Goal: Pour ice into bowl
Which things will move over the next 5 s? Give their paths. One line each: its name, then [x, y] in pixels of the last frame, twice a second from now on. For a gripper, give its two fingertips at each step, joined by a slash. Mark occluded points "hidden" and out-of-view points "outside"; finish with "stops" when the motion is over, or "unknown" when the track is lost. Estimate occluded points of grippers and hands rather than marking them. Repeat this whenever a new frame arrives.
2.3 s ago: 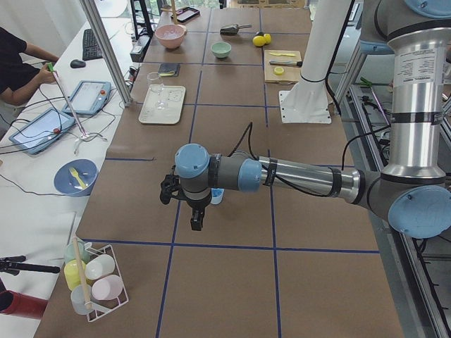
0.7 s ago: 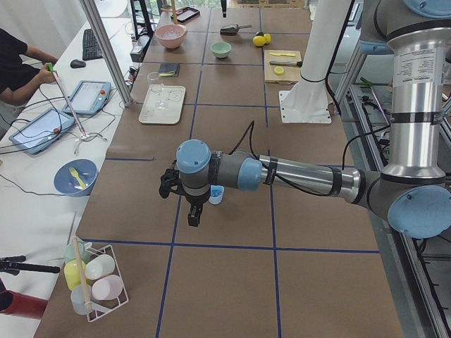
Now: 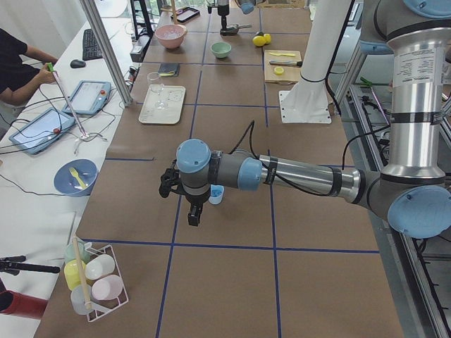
green bowl: [221, 49] [221, 49] [221, 49] [222, 50] [222, 50] [223, 63] [223, 80] [224, 97] [225, 104] [225, 107] [226, 109]
robot's right gripper: [223, 36]/[223, 31] [222, 41]/[222, 35] [221, 45]/[221, 40] [221, 48]/[221, 44] [221, 48]/[220, 47] [217, 47]/[218, 47] [220, 71]/[220, 70] [226, 96]/[226, 95] [230, 105]/[230, 105] stops

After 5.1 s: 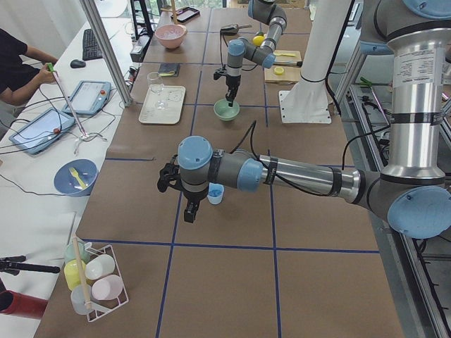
robot's left gripper: [192, 218]/[200, 195] [192, 218]/[200, 195] [191, 212]/[200, 190] [198, 188]/[207, 170] [210, 191]/[218, 173] [219, 196]/[224, 178] [227, 198]/[230, 181] [230, 201]/[231, 183] [227, 202]/[228, 184] [226, 201]/[227, 185] [223, 204]/[224, 188]
robot's right gripper: [229, 106]/[230, 106] [228, 106]/[230, 104] [221, 84]/[227, 79] [215, 55]/[220, 51] [214, 47]/[218, 43] [214, 45]/[218, 41] [215, 43]/[219, 39] stops

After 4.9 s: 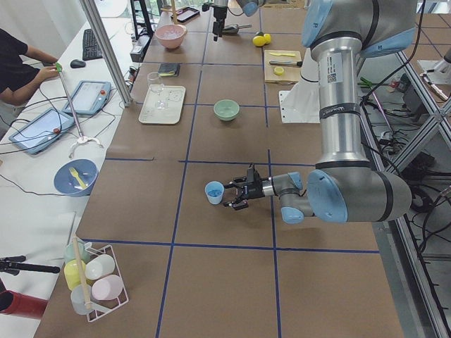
light blue cup: [214, 192] [214, 192] [214, 192] [213, 192] [212, 192] [212, 192] [210, 188] [208, 176] [208, 152] [209, 131] [215, 121]
robot's left gripper: [223, 204]/[224, 187] [219, 204]/[220, 187] [217, 205]/[217, 188] [214, 204]/[214, 187] [210, 203]/[210, 187] [208, 205]/[208, 188] [206, 202]/[206, 188] [202, 187]/[204, 175] [200, 155]/[205, 146] [199, 131]/[204, 125] [207, 116]/[213, 112]

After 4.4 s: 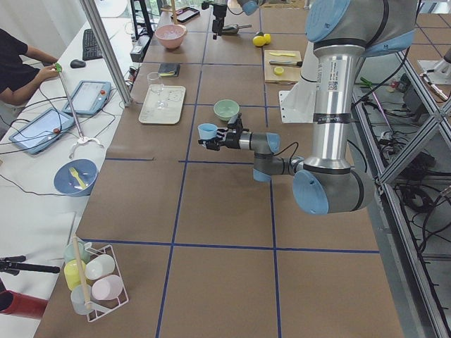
light blue cup: [208, 133] [214, 123] [219, 113] [224, 105] [225, 105] [225, 105] [225, 105] [225, 107] [224, 109] [224, 112] [224, 115]
robot's left gripper: [198, 135]/[204, 129] [205, 119]/[210, 115] [211, 111]/[217, 110] [216, 107]/[222, 111] [219, 105]/[224, 112] [220, 101]/[224, 112] [218, 99]/[221, 111] [217, 97]/[220, 109] [217, 102]/[220, 113] [216, 111]/[219, 122] [217, 112]/[220, 119]

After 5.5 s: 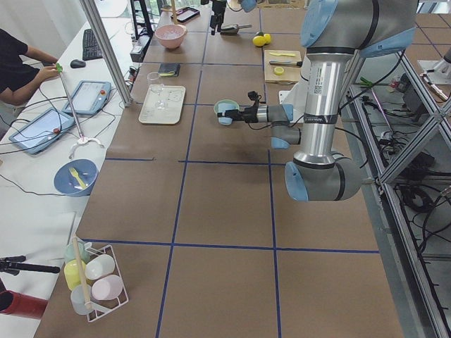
light blue cup: [225, 115] [227, 117] [227, 131] [226, 148] [226, 163] [226, 178] [225, 188] [220, 189] [216, 189] stops
robot's left gripper: [217, 116]/[221, 118] [218, 120]/[223, 118] [221, 136]/[225, 130] [220, 159]/[222, 150] [221, 177]/[222, 165] [221, 191]/[221, 179] [220, 200]/[221, 187] [215, 200]/[215, 187] [211, 201]/[210, 188] stops

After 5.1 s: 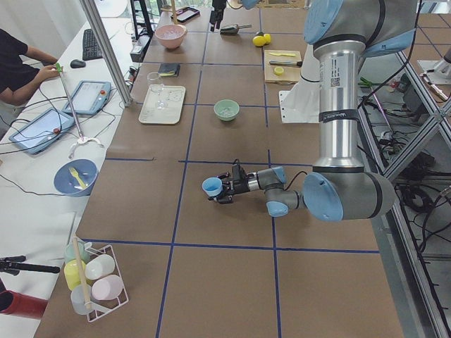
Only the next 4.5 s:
robot's left gripper: [208, 198]/[208, 186] [208, 199]/[208, 186] [210, 198]/[212, 181] [213, 202]/[217, 186] [223, 199]/[228, 183] [237, 206]/[246, 191] [241, 217]/[255, 205] [213, 238]/[229, 225] [191, 246]/[205, 230] [191, 251]/[203, 232]
robot's right gripper: [211, 32]/[216, 29] [211, 32]/[216, 29] [211, 32]/[216, 29] [212, 32]/[216, 29] [212, 32]/[217, 29] [212, 32]/[217, 29] [212, 34]/[218, 32] [220, 57]/[225, 54] [225, 86]/[231, 80] [224, 102]/[229, 94]

